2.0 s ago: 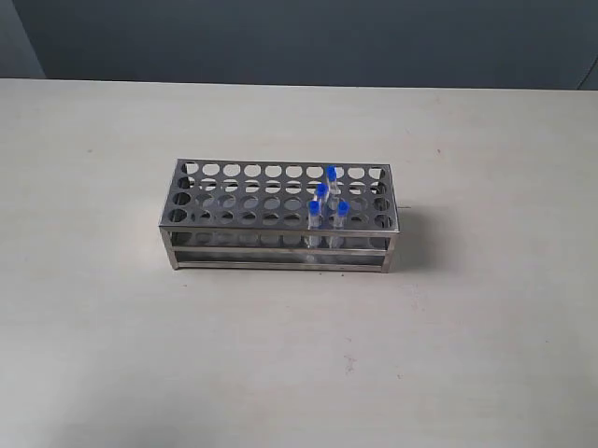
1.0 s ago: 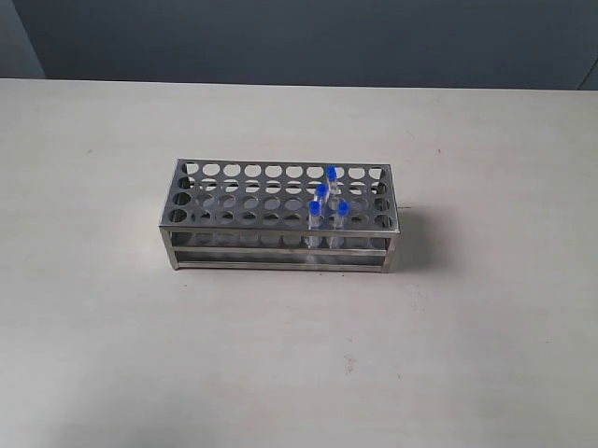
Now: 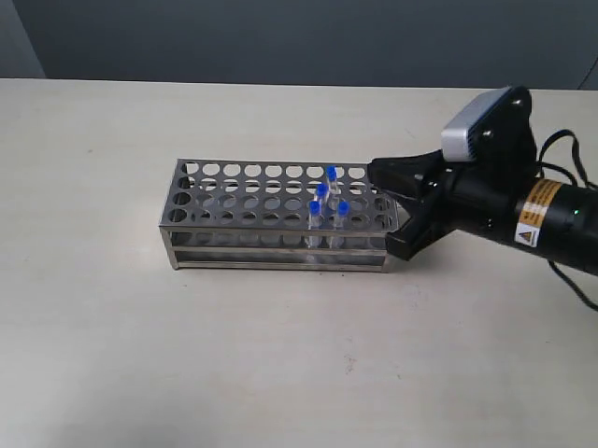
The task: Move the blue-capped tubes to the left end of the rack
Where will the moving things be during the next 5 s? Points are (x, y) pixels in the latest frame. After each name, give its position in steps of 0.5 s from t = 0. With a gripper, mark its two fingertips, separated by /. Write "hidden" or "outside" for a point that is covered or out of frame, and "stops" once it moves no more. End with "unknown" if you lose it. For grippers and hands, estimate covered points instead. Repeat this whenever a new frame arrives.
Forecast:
blue-capped tube: (339, 230) (339, 230) (339, 230) (339, 230) (340, 227) (310, 173) (261, 85) (200, 129) (188, 153) (192, 170) (193, 171)
robot's right gripper: (370, 170)/(370, 170) (341, 215)/(368, 184) (336, 209)/(366, 180) (322, 222)/(350, 196) (332, 213)/(340, 206) (345, 176)/(354, 167) (248, 66)/(258, 55) (176, 116)/(185, 108) (176, 139)/(184, 131) (181, 160)/(189, 151) (183, 153)/(201, 134)

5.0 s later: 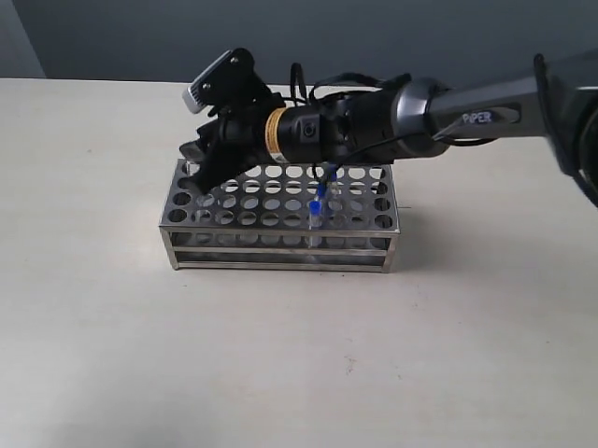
blue-capped tube: (334, 194) (334, 194) (334, 194) (334, 194) (334, 194) (334, 193) (335, 189) (335, 185) (279, 170) (209, 152) (169, 149)
robot's right gripper: (183, 153)/(201, 134) (231, 37)/(257, 16) (312, 131)/(339, 109) (363, 91)/(390, 79) (327, 168)/(357, 151) (321, 172)/(350, 155) (317, 180)/(345, 164) (325, 177)/(334, 171) (315, 76)/(326, 67) (174, 86)/(185, 75) (152, 138)/(161, 128)

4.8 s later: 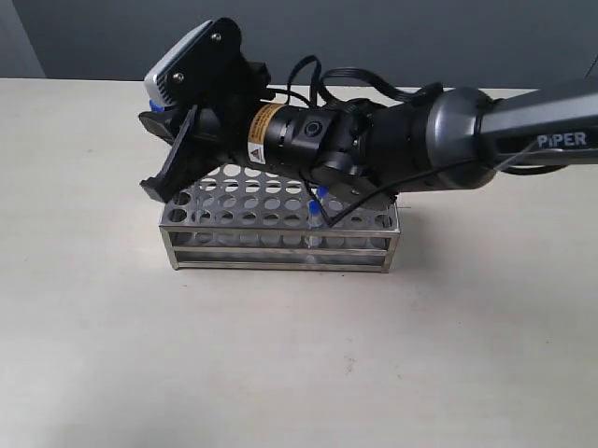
blue-capped tube: (167, 141) (171, 161) hidden hidden hidden (187, 192) stops
robot's right gripper: (147, 120)/(157, 110) (150, 142)/(159, 133) (148, 137)/(158, 127) (169, 157)/(179, 147) (158, 137)/(175, 121) (290, 82)/(309, 69) (317, 162)/(349, 140) (315, 165)/(345, 143) (312, 184)/(341, 163) (308, 201)/(336, 179) (314, 195)/(323, 187)

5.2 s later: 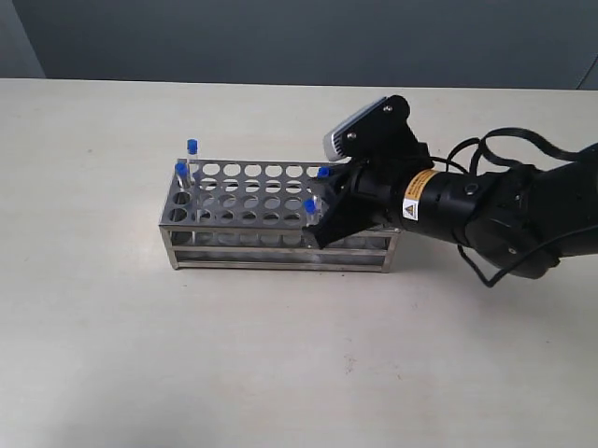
blue-capped tube: (319, 199) (298, 118) (253, 139) (209, 161) (183, 180) (184, 194) (184, 205) stops
robot's right gripper: (314, 183)/(324, 175) (289, 103)/(300, 93) (184, 127)/(194, 117) (165, 143)/(176, 133) (170, 174)/(180, 164) (163, 185)/(179, 168) (176, 150)/(195, 130) (291, 114)/(315, 100) (304, 189)/(326, 174) (291, 206)/(323, 185) (290, 208)/(325, 184)

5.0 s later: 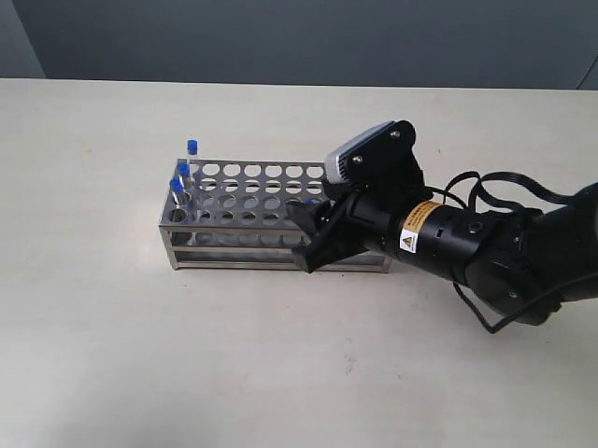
blue-capped tube: (312, 229) (312, 225) (305, 159) (197, 174) (171, 183) (167, 189) (173, 191) (179, 217) (183, 224) stops
robot's right gripper: (290, 208)/(325, 184) (297, 210)/(308, 202) (285, 130)/(296, 123) (159, 156)/(169, 147) (144, 166)/(153, 157) (134, 166)/(143, 157) (146, 173)/(155, 164) (143, 197)/(163, 176) (175, 123)/(180, 119) (417, 15)/(417, 15) outside

